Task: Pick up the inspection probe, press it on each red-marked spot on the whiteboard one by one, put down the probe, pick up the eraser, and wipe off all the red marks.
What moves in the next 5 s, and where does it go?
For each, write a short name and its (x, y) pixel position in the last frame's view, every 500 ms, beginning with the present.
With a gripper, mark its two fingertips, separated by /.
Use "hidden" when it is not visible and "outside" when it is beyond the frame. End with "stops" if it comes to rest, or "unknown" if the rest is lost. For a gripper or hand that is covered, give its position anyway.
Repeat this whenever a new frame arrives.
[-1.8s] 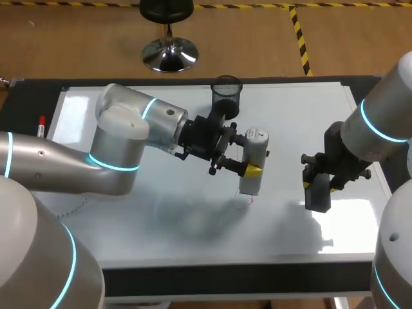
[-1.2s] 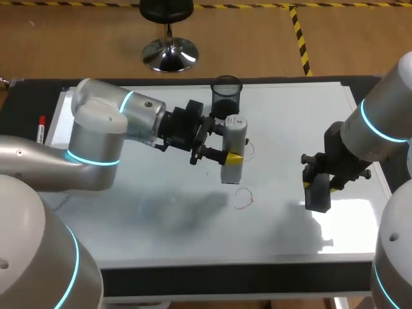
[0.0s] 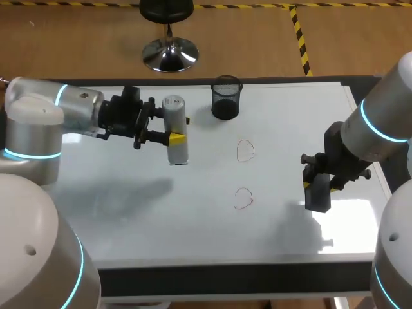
silver cylindrical inspection probe: (176, 130) (160, 129) (149, 130) (142, 131) stops
dark rectangular whiteboard eraser: (317, 192) (317, 192) (317, 192) (317, 192) (314, 189) (309, 186) (305, 185) (301, 184) (292, 182) (267, 179) (246, 179)
robot's left gripper: (190, 121)/(187, 136) (175, 119)/(172, 134) (158, 120)/(155, 135) stops
robot's right gripper: (305, 186)/(323, 190) (305, 186)/(323, 190) (305, 186)/(323, 190) (305, 186)/(323, 190) (305, 189)/(323, 193) (295, 183)/(314, 186) (292, 182)/(311, 184) (292, 182)/(311, 184) (282, 181)/(301, 183) (256, 175)/(275, 177) (232, 175)/(251, 176)

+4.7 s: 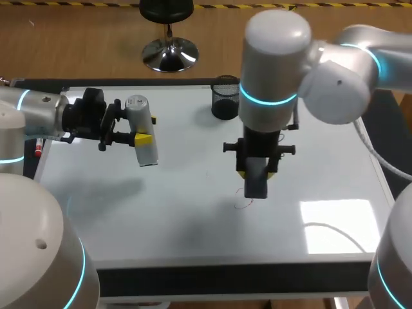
dark rectangular whiteboard eraser: (256, 178) (239, 180) (223, 182) (207, 187) (202, 200) (210, 202) (217, 204) (227, 204) (238, 204) (253, 208) (248, 196)
robot's right gripper: (246, 177)/(265, 178) (225, 173)/(244, 174) (210, 178)/(229, 179) (198, 183)/(217, 184) (193, 195)/(211, 197) (199, 199)/(217, 202) (206, 203)/(223, 206) (217, 203)/(234, 207) (229, 204)/(246, 210) (242, 209)/(260, 215) (248, 197)/(266, 202)

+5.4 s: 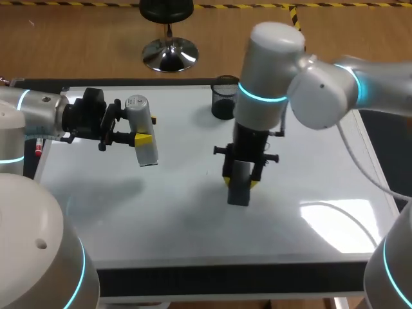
dark rectangular whiteboard eraser: (239, 183) (223, 180) (223, 186) (228, 189) (238, 192) (250, 193) (265, 195) (277, 190) (283, 185) (285, 184) (296, 181)
robot's right gripper: (229, 186)/(247, 188) (213, 183)/(231, 184) (212, 189)/(230, 191) (218, 192)/(235, 194) (228, 195)/(245, 199) (240, 195)/(256, 200) (252, 195)/(269, 201) (267, 192)/(285, 196) (275, 184)/(293, 186) (276, 184)/(295, 186) (282, 180)/(301, 182)

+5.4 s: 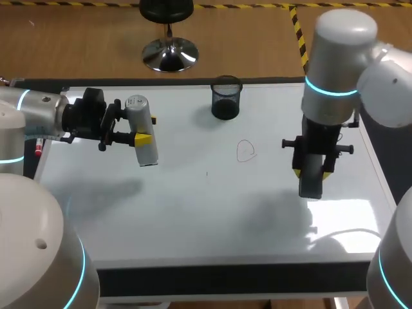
silver cylindrical inspection probe: (142, 131) (142, 131) (142, 131) (150, 133) (171, 128) (193, 124) (215, 120) (233, 117) (244, 116) (246, 116) (245, 119)
robot's left gripper: (156, 120)/(152, 135) (156, 120)/(152, 135) (155, 120)/(152, 135) (163, 123)/(160, 137) (188, 123)/(184, 138) (210, 117)/(206, 132) (228, 109)/(226, 123) (247, 108)/(245, 123) (258, 105)/(257, 120) (259, 106)/(258, 120) (256, 110)/(256, 123)

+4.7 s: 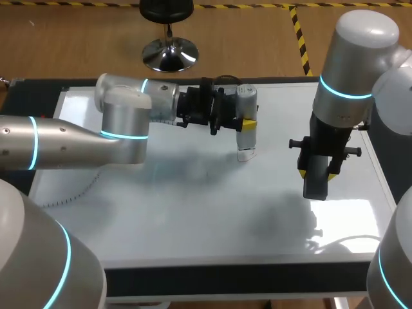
silver cylindrical inspection probe: (246, 117) (244, 120) (244, 122) (244, 124) (243, 125) stops
robot's left gripper: (259, 108)/(258, 121) (256, 112)/(255, 125) (257, 113)/(256, 126) (258, 116)/(257, 130) (255, 117)/(254, 131) (255, 118)/(253, 131) (257, 120)/(255, 133) stops

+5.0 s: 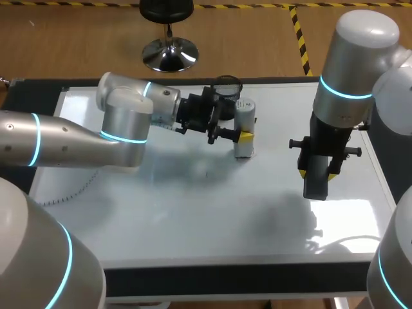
silver cylindrical inspection probe: (245, 128) (244, 126) (243, 118) (242, 110) (230, 103) (212, 94) (195, 89) (179, 87) (163, 86) (152, 85) (148, 85)
robot's left gripper: (256, 121)/(254, 134) (257, 118)/(254, 132) (256, 110)/(253, 124) (255, 103)/(252, 117) (243, 96)/(241, 109) (223, 85)/(222, 98) (209, 80)/(207, 93) (190, 76)/(188, 89) (174, 77)/(172, 89) (163, 75)/(161, 88) (159, 75)/(157, 87)

